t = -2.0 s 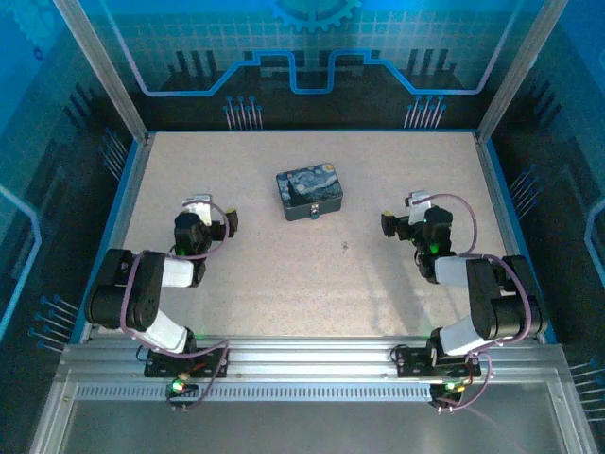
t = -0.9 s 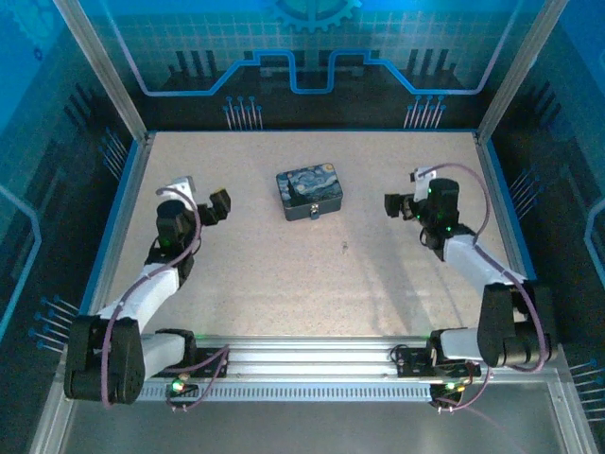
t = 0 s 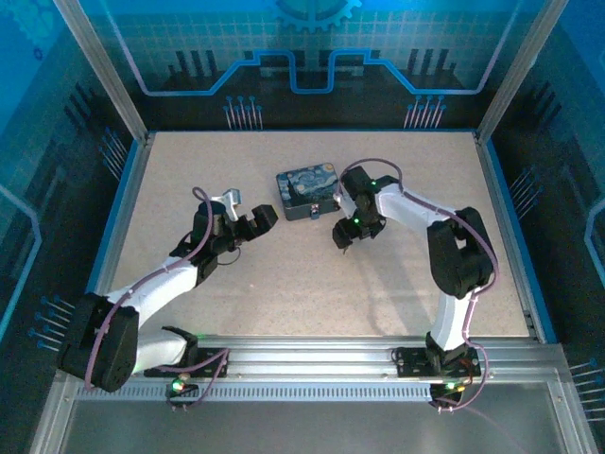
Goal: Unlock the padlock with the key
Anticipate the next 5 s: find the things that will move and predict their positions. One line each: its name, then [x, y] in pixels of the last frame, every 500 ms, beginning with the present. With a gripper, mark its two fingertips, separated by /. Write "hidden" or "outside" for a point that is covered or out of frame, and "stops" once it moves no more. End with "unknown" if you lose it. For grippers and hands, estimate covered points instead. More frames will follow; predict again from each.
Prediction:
small metal key: [345, 248] [345, 248] [345, 248] [344, 248] [338, 245] [327, 224] [324, 221] [323, 219] [316, 215] [306, 209] [303, 211]
robot's left gripper: [255, 223]/[275, 212] [254, 224]/[275, 213] [254, 224]/[275, 213] [254, 225]/[275, 214] [254, 220]/[275, 211] [284, 217]/[299, 214] [311, 219]/[324, 219] [314, 217]/[324, 217] [319, 218]/[320, 217] [304, 204]/[304, 204] [301, 209]/[301, 209]
robot's right gripper: [341, 244]/[359, 236] [342, 244]/[352, 239] [344, 245]/[349, 243] [344, 247]/[348, 245] [342, 246]/[342, 246] [330, 226]/[330, 226] [328, 221]/[328, 221] [324, 223]/[324, 223] [323, 223]/[323, 223] [321, 224]/[328, 228] [328, 225]/[333, 220]

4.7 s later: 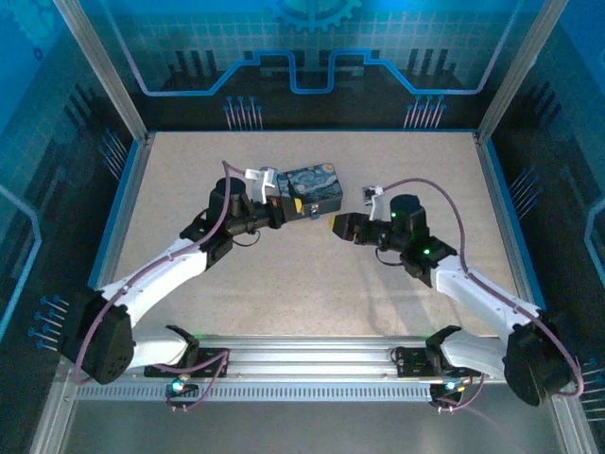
blue painted tin box: [309, 192] [309, 192] [309, 192] [309, 192] [309, 192] [309, 192] [309, 192] [309, 192] [309, 193] [311, 199] [313, 207]
small blue padlock: [315, 214] [315, 214] [315, 214] [315, 214] [315, 214] [315, 214] [315, 214] [315, 214] [314, 215] [311, 221] [306, 230]
small metal key: [302, 206] [303, 214] [304, 221] [304, 222] [304, 222] [328, 225] [359, 229] [381, 232] [389, 236] [391, 236] [382, 233]
robot's left gripper: [300, 203]/[300, 203] [303, 212]/[303, 212] [304, 217]/[304, 217] [305, 217]/[305, 217] [305, 217]/[305, 217] [303, 216]/[305, 218] [298, 186]/[315, 193] [328, 179]/[348, 183] [333, 188]/[352, 192] [332, 201]/[350, 207] [330, 214]/[349, 221]
robot's right gripper: [330, 221]/[338, 222] [322, 229]/[325, 221] [307, 230]/[309, 223] [304, 230]/[305, 224] [304, 227]/[305, 224] [304, 225]/[304, 225] [349, 225]/[349, 225] [389, 238]/[389, 238] [392, 240]/[393, 240] [398, 241]/[398, 241] [388, 242]/[388, 242]

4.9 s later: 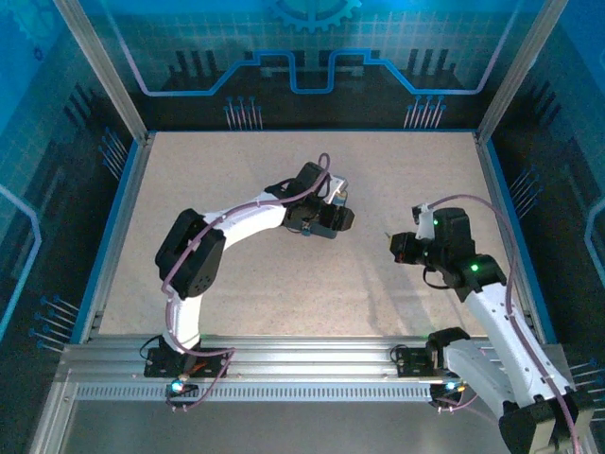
small metal key: [388, 236] [361, 223] [334, 210] [327, 209] [327, 209] [325, 209] [324, 209] [324, 209] [326, 209] [330, 228] [330, 243]
robot's left gripper: [331, 214]/[350, 221] [304, 212]/[324, 221] [286, 239]/[307, 248] [291, 236]/[310, 242] [294, 233]/[312, 237] [301, 230]/[315, 234] [303, 231]/[314, 233] [305, 231]/[312, 232] [307, 229]/[312, 230] [309, 227]/[314, 227] [313, 232]/[318, 231]
robot's right gripper: [392, 241]/[392, 241] [361, 235]/[361, 235] [336, 212]/[336, 212] [329, 212]/[330, 212] [330, 213]/[330, 213] [328, 213]/[328, 213] [326, 213]/[326, 213] [326, 213]/[326, 213] [326, 213]/[326, 213] [333, 240]/[333, 240] [332, 246]/[332, 246]

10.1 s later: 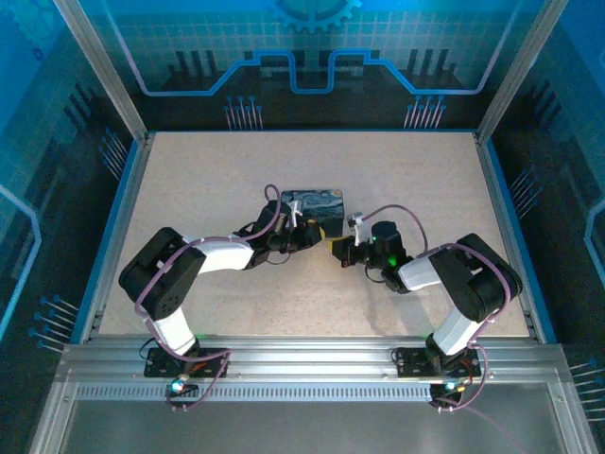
small blue padlock: [318, 232] [317, 231] [316, 230] [316, 230] [320, 236] [321, 239] [319, 243] stops
small metal key: [330, 240] [327, 239] [325, 237] [323, 236] [327, 242] [329, 247] [326, 249] stops
robot's left gripper: [318, 237]/[321, 235] [317, 237]/[321, 235] [316, 235]/[320, 234] [314, 234]/[318, 232] [320, 243]/[325, 241] [313, 241]/[327, 235] [308, 250]/[317, 243] [307, 254]/[315, 246] [310, 255]/[316, 246] [314, 253]/[317, 244] [316, 249]/[319, 243]
robot's right gripper: [330, 243]/[330, 243] [328, 242]/[328, 242] [325, 240]/[325, 240] [321, 237]/[321, 237] [328, 247]/[328, 247] [329, 251]/[329, 251] [326, 253]/[327, 253] stops

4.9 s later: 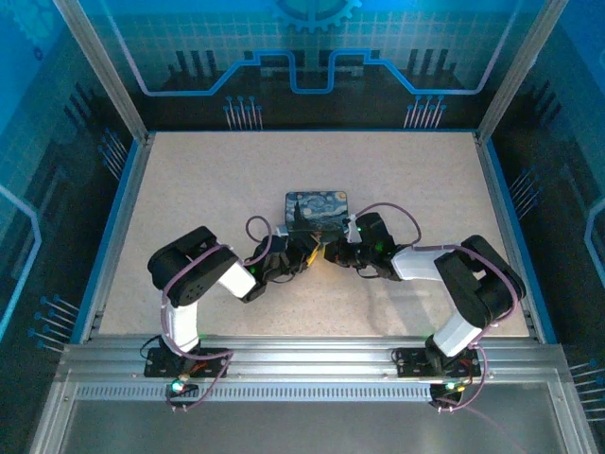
robot's left gripper: [316, 250]/[319, 243] [317, 245]/[318, 243] [316, 245]/[317, 244] [316, 245]/[316, 244] [316, 244]/[316, 243] [316, 244]/[316, 244] [316, 244]/[316, 243] [316, 243]/[316, 243] [316, 241]/[316, 241] [314, 246]/[317, 239] [298, 250]/[307, 236]
robot's right gripper: [323, 254]/[323, 254] [321, 249]/[326, 251] [330, 240]/[348, 230] [334, 264]/[341, 237] [333, 267]/[334, 251] [326, 255]/[327, 246] [324, 250]/[325, 245] [324, 247]/[325, 247] [324, 245]/[324, 245] [323, 247]/[323, 247] [328, 252]/[328, 252]

